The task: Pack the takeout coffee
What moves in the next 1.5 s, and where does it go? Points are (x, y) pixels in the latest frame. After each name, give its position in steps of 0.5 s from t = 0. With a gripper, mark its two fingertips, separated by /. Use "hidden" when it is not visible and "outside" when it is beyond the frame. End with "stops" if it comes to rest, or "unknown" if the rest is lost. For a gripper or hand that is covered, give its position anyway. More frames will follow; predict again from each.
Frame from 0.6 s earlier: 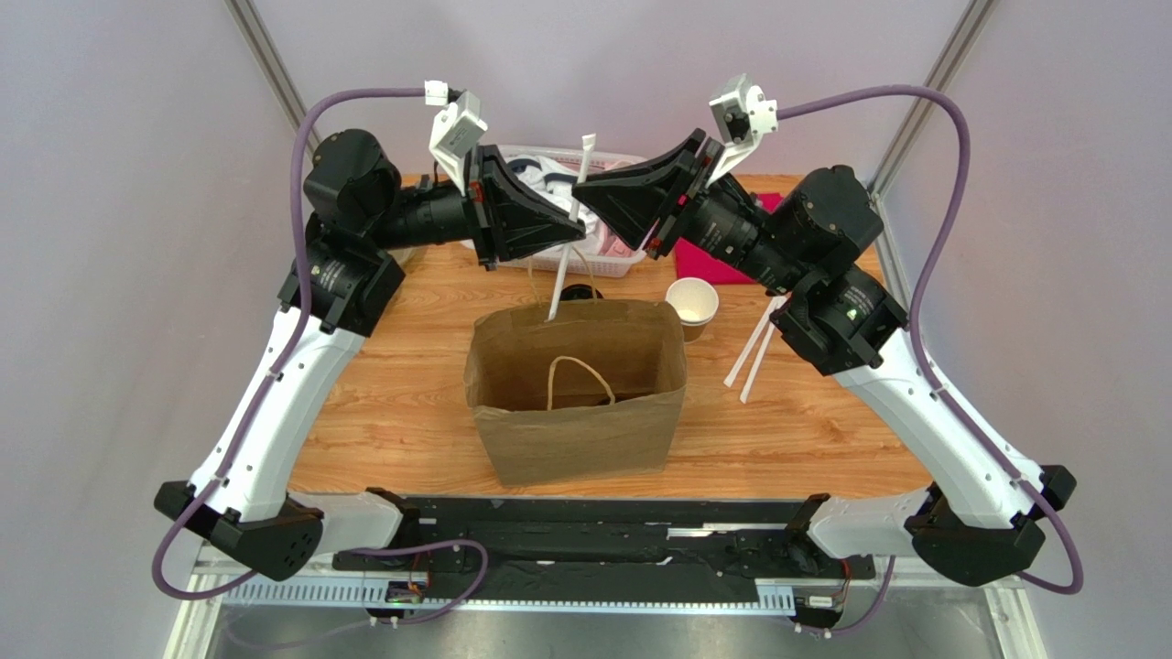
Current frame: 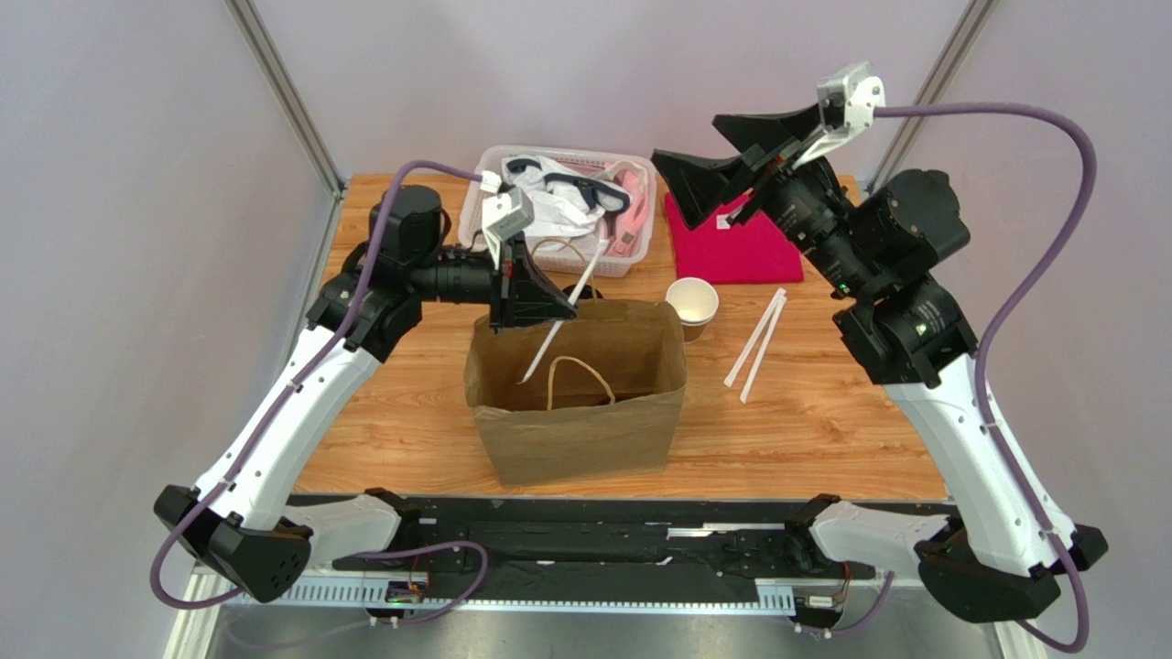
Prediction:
white wrapped straw: (564, 313) (555, 360) (563, 407) hidden
robot's left gripper: (578, 312)/(578, 312) (564, 353)/(565, 363) (539, 279)/(556, 329) (405, 195)/(451, 212)
robot's right gripper: (657, 151)/(715, 118) (683, 184)/(744, 159) (698, 183)/(761, 165) (750, 192)/(811, 188)

